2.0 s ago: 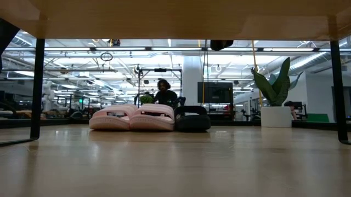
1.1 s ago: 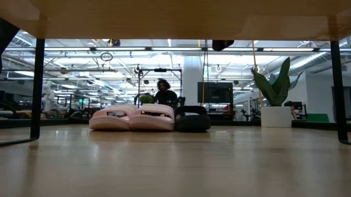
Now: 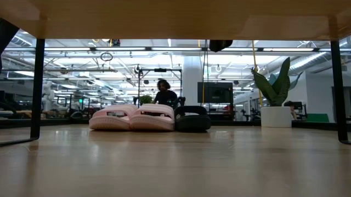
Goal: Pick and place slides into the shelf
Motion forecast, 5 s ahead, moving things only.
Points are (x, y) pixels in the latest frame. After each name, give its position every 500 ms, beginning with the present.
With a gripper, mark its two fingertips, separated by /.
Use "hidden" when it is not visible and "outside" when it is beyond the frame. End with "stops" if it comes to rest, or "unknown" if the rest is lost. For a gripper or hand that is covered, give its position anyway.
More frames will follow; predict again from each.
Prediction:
left gripper: (269, 31)/(264, 9) (270, 30)/(265, 8) (267, 41)/(267, 16) (254, 50)/(259, 25) (222, 63)/(229, 43) (193, 73)/(202, 56) (182, 69)/(190, 54) (188, 85)/(198, 71) (186, 91)/(197, 79) (186, 101)/(198, 89) (190, 88)/(200, 77)

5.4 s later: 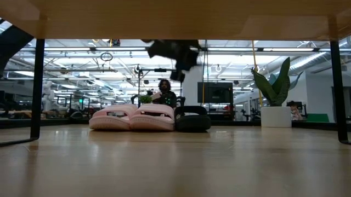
left gripper: (194, 74)/(202, 65) (174, 47)/(171, 34) (162, 46)/(160, 33) (155, 48)/(154, 35) (153, 50)/(154, 39) (152, 52)/(154, 43) (153, 46)/(154, 37) (154, 39)/(154, 30) (159, 40)/(158, 31) (173, 59)/(171, 49) outside
right gripper: outside outside outside (194, 48)/(193, 41) (204, 54)/(203, 46) (224, 54)/(223, 45) outside outside outside outside outside

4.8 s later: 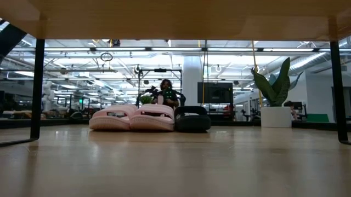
left gripper: outside (160, 44)/(157, 33) (144, 42)/(143, 34) (141, 57)/(140, 53) (154, 54)/(152, 49) (172, 49)/(170, 43) (173, 49)/(172, 43) (171, 50)/(170, 44) (169, 51)/(169, 45) (168, 50)/(167, 44) (165, 51)/(164, 45)
right gripper: outside outside outside outside outside outside outside (211, 34)/(211, 23) (195, 48)/(193, 38) (187, 51)/(185, 43) (180, 55)/(177, 41)

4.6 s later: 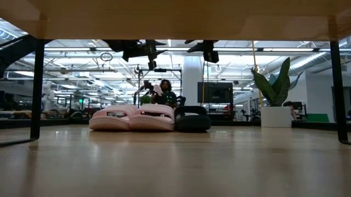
right gripper: (186, 51)/(184, 43) (178, 55)/(175, 41) (179, 53)/(177, 37) (183, 55)/(179, 42) (186, 56)/(182, 44) (188, 67)/(181, 56) (211, 87)/(201, 79) (217, 95)/(206, 91) (216, 106)/(204, 105) (209, 113)/(199, 111) (208, 117)/(199, 114)

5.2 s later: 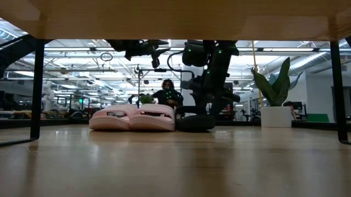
black slide sandal: (195, 119) (195, 118) (194, 118) (193, 118) (192, 118) (192, 118) (192, 108) (197, 59) hidden hidden hidden
left gripper: (171, 49)/(169, 43) (171, 49)/(169, 43) (171, 49)/(169, 43) (171, 49)/(169, 43) (171, 49)/(169, 43) (171, 49)/(169, 43) (171, 49)/(169, 43) (165, 45)/(164, 39) (159, 35)/(157, 28) outside outside
right gripper: (209, 119)/(201, 117) (202, 119)/(195, 116) (201, 119)/(195, 116) (200, 118)/(195, 115) (199, 118)/(194, 115) (199, 118)/(195, 115) (199, 107)/(195, 105) (203, 57)/(199, 54) outside outside outside

